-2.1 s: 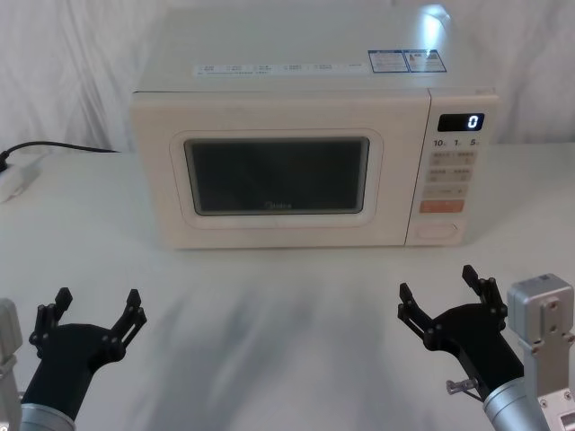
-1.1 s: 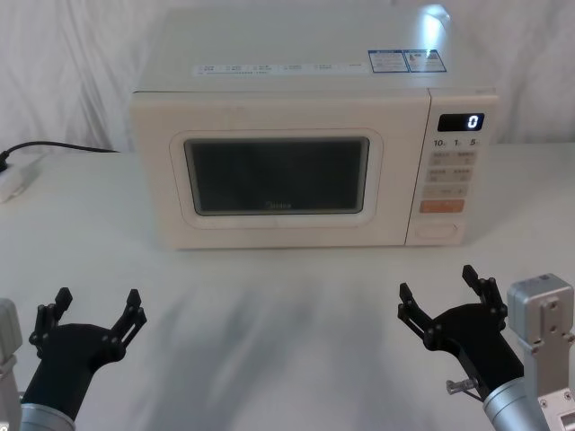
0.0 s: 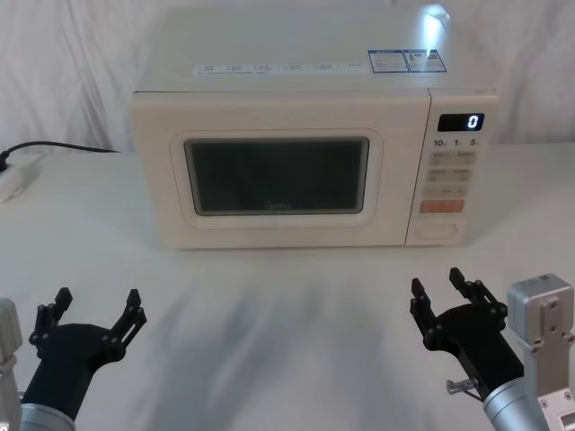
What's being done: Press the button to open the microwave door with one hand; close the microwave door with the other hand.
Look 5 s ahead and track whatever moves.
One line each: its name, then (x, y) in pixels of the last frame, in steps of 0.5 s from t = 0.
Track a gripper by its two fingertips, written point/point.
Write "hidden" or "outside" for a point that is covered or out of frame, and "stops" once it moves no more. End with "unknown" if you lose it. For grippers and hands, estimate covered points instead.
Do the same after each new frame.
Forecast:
robot's right gripper: (414, 275)/(449, 266) (429, 274)/(438, 272) (433, 274)/(435, 274) (422, 265)/(424, 265) (411, 259)/(413, 258) (410, 253)/(412, 252) (423, 244)/(425, 244) (435, 236)/(437, 236) (430, 238)/(432, 237) (432, 232)/(434, 232) (433, 228)/(435, 228)

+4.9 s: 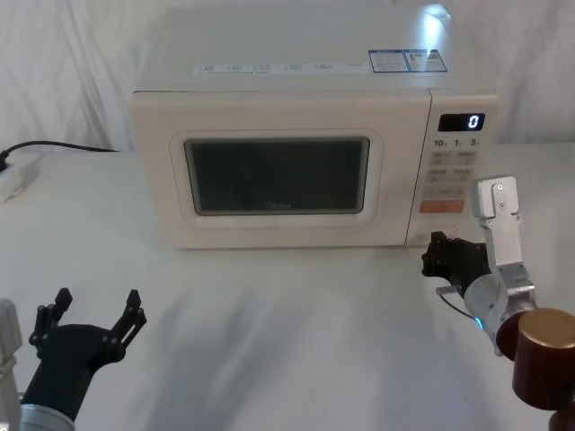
cream microwave door with window: (281, 168) (281, 168) (281, 168) (281, 168) (281, 168) (280, 168) (279, 168) (272, 190) (250, 238) (209, 260) (208, 262)
robot's right gripper: (432, 230)/(434, 229) (436, 225)/(437, 225) (435, 224)/(437, 224) (433, 223)/(435, 223) (441, 222)/(443, 222) (438, 221)/(439, 221) (435, 220)/(437, 220) (431, 220)/(433, 220) (434, 217)/(435, 217) (436, 216)/(437, 215) (442, 218)/(444, 218)

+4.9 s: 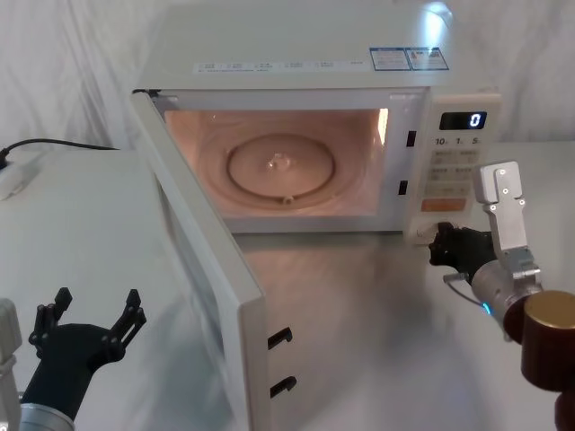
robot's right gripper: (440, 218)/(442, 218) (449, 226)/(450, 226) (452, 239)/(454, 239) (456, 248)/(458, 248) (463, 260)/(465, 259) (459, 259)/(466, 258) (446, 259)/(476, 253) (435, 262)/(488, 252) stops

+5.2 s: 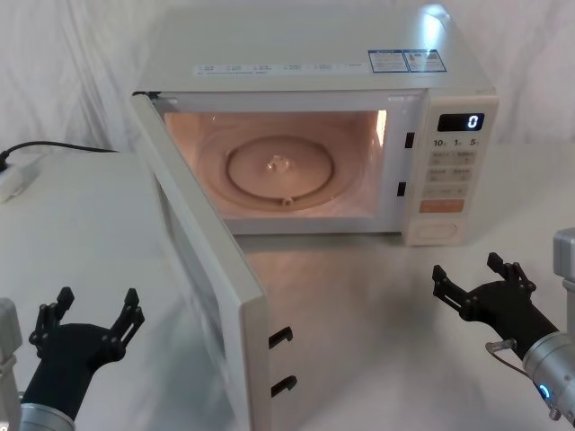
cream microwave door with window: (208, 262) (208, 262) (208, 262) (208, 262) (208, 262) (208, 262) (208, 262) (209, 262) (211, 262) (213, 261) (225, 255)
robot's left gripper: (66, 288)/(127, 289) (80, 288)/(113, 288) (92, 292)/(96, 292) (95, 287)/(97, 287) (92, 283)/(94, 283) (102, 275)/(104, 276) (123, 260)/(124, 261) (151, 258)/(153, 259) (173, 237)/(174, 238) (194, 235)/(196, 236) (201, 207)/(202, 208)

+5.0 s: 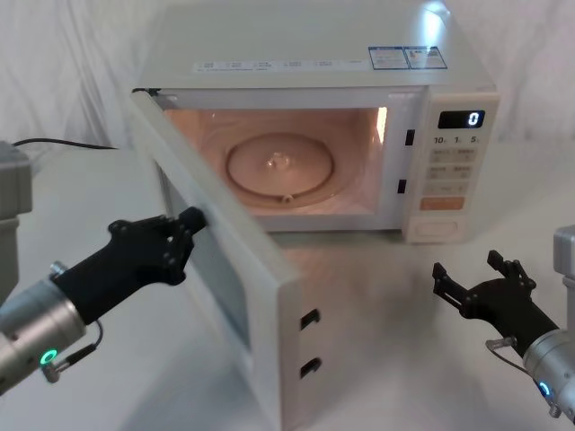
cream microwave door with window: (223, 256) (248, 242) (266, 228) (277, 215) (283, 201) (285, 190) (285, 181) (284, 175) (284, 169) stops
robot's left gripper: (200, 208)/(201, 209) (230, 193)/(232, 194) (249, 175)/(250, 176) (268, 162)/(269, 163) (276, 152)/(277, 153) (295, 146)/(297, 147) (299, 134)/(300, 134) (305, 125)/(307, 126) (308, 117)/(310, 118) (311, 114)/(312, 114) (311, 112)/(313, 113)

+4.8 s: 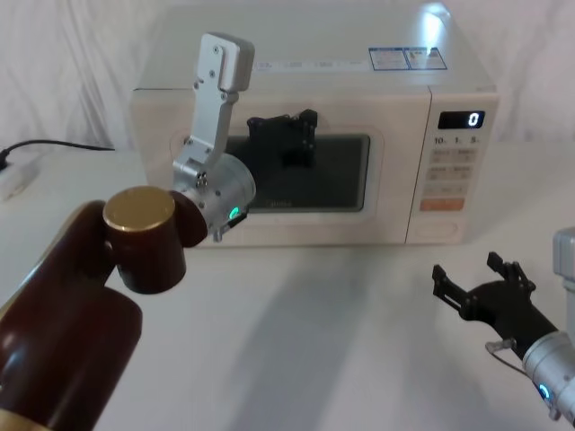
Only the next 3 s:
robot's left gripper: (311, 113)/(312, 113) (311, 107)/(312, 108) (287, 106)/(289, 107) (194, 142)/(196, 142) (132, 193)/(134, 193) (103, 244)/(105, 244) (102, 251)/(104, 250)

